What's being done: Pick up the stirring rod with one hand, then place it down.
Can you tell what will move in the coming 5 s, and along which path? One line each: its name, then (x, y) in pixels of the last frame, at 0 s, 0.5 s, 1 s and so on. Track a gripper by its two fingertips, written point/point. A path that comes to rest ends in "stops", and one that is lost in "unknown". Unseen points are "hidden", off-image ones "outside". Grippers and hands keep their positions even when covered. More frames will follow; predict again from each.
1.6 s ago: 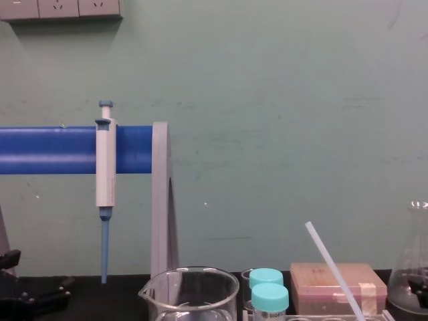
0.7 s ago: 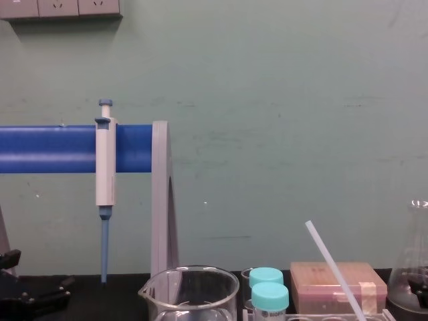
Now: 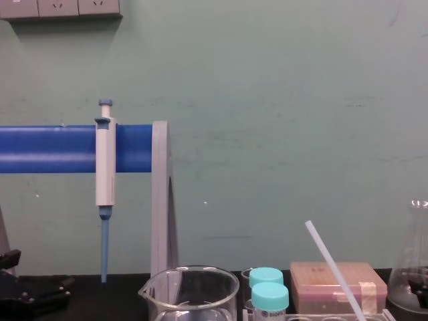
white stirring rod: (349, 293) (349, 293) (349, 293) (349, 293) (349, 293) (349, 293) (350, 293) (353, 293) (350, 270) (364, 249) (372, 215)
right black gripper: (421, 299)/(411, 282) (401, 286)/(407, 266) (382, 273)/(403, 250) (343, 276)/(371, 251) (314, 283)/(342, 257) (310, 281)/(334, 260) (316, 277)/(330, 263) (324, 272)/(328, 267) (323, 243)/(326, 237) (341, 213)/(347, 207) (352, 178)/(358, 173)

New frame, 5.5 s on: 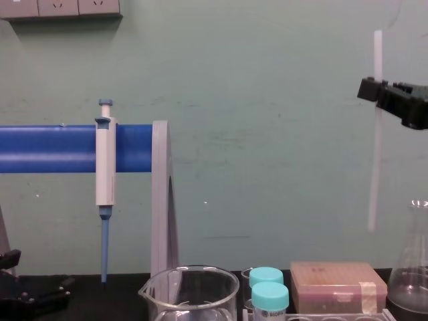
white stirring rod: (377, 131) (376, 129) (375, 127) (374, 126) (374, 127) (374, 127) (373, 129) (373, 134) (379, 153) (389, 204) (384, 237)
right black gripper: (362, 90)/(369, 86) (361, 88)/(368, 84) (359, 87)/(367, 83) (358, 86)/(366, 82) (358, 87)/(366, 83) (358, 88)/(366, 84) (357, 90)/(364, 86) (357, 94)/(364, 90) (359, 110)/(367, 105) (366, 159)/(372, 153) (361, 195)/(367, 189)

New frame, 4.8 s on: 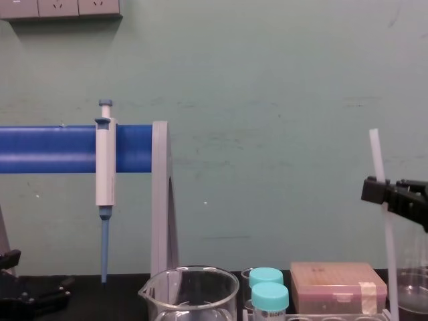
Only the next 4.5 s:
white stirring rod: (389, 234) (377, 241) (374, 260) (371, 275) (364, 284) (353, 291) (349, 293) stops
right black gripper: (365, 191)/(371, 185) (354, 201)/(360, 196) (352, 225)/(357, 219) (349, 247)/(354, 241) (345, 256)/(353, 247) (339, 259)/(354, 244) (345, 248)/(373, 229) (389, 276)/(418, 260) (400, 289)/(427, 273) (400, 288)/(427, 273)

